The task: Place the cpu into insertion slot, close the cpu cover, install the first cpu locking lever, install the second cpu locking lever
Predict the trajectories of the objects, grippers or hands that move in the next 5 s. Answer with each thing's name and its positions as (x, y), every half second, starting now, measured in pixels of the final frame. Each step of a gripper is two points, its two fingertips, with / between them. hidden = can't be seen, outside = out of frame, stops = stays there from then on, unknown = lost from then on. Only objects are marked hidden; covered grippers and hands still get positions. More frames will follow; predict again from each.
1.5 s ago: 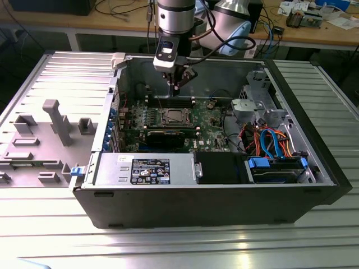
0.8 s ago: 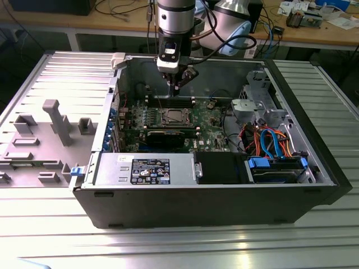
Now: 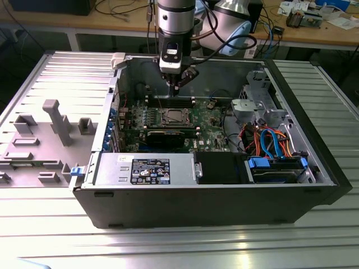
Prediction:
gripper: (174, 95)/(174, 95) (174, 95)/(174, 95) (174, 95)/(173, 95) (173, 95)/(173, 95) (173, 95)/(173, 95) (173, 95)/(173, 95) (173, 95)/(173, 95) (173, 95)/(173, 95) (170, 95)/(170, 95) (170, 96)/(170, 96) (161, 96)/(160, 96)

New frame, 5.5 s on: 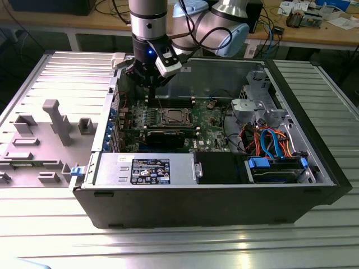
metal cpu locking lever: (159, 99) (159, 99) (159, 99) (159, 99) (159, 99) (160, 99) (162, 99) (171, 102) stops
gripper: (153, 97)/(153, 97) (152, 97)/(151, 97) (152, 96)/(151, 96) (152, 96)/(151, 96) (152, 95)/(152, 95) (154, 95)/(153, 95) (160, 95)/(160, 95) (167, 95)/(166, 95) (168, 96)/(168, 96) (171, 97)/(170, 97) (171, 98)/(171, 98)

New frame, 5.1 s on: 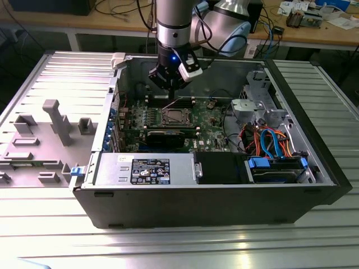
gripper: (172, 99)/(171, 99) (173, 100)/(173, 100) (173, 100)/(173, 100) (174, 100)/(174, 100) (176, 101)/(176, 101) (178, 102)/(177, 102) (179, 103)/(179, 103) (180, 104)/(179, 104) stops

